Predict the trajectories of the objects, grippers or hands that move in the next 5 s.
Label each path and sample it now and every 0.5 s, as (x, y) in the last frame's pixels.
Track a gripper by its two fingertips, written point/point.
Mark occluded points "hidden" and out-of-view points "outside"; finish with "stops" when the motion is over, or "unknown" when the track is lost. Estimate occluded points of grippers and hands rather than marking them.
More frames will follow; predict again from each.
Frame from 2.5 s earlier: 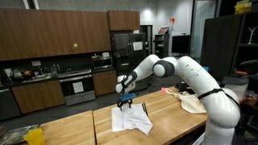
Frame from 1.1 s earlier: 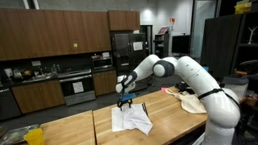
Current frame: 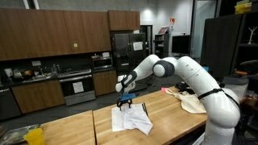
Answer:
white cloth bag: (131, 119) (131, 119) (132, 120) (132, 120) (132, 120) (132, 120) (132, 120) (132, 120) (132, 120) (131, 120) (123, 118)
gripper: (130, 108)/(121, 110) (128, 106)/(119, 106) (133, 112)/(124, 114) (133, 112)/(124, 114) (133, 112)/(124, 114) (132, 112)/(125, 114) (133, 112)/(124, 114) (132, 113)/(124, 114) (129, 116)/(126, 117) (128, 114)/(127, 114) (122, 104)/(121, 105)

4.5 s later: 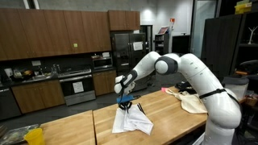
white cloth bag: (131, 120) (124, 118) (118, 114) (115, 107) (113, 100) (112, 95) (114, 93) (114, 92) (115, 91) (116, 93) (116, 99)
gripper: (128, 114)/(127, 115) (123, 105)/(122, 105) (111, 109)/(110, 109) (105, 105)/(104, 106) (110, 90)/(109, 90) (112, 81)/(111, 81) (115, 81)/(115, 81) (118, 81)/(118, 81) (117, 80)/(116, 80) (117, 80)/(116, 80) (116, 85)/(115, 85)

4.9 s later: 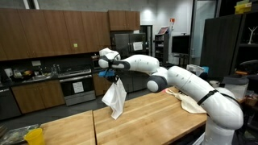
white cloth bag: (115, 98) (118, 101) (120, 104) (123, 107) (122, 106) (122, 104) (121, 103) (118, 101) stops
gripper: (116, 84)/(116, 84) (116, 88)/(116, 89) (118, 89)/(117, 89) (120, 93)/(119, 93) (120, 93)/(120, 93) (120, 93)/(120, 94) (119, 92)/(119, 92) (115, 91)/(115, 91) stops

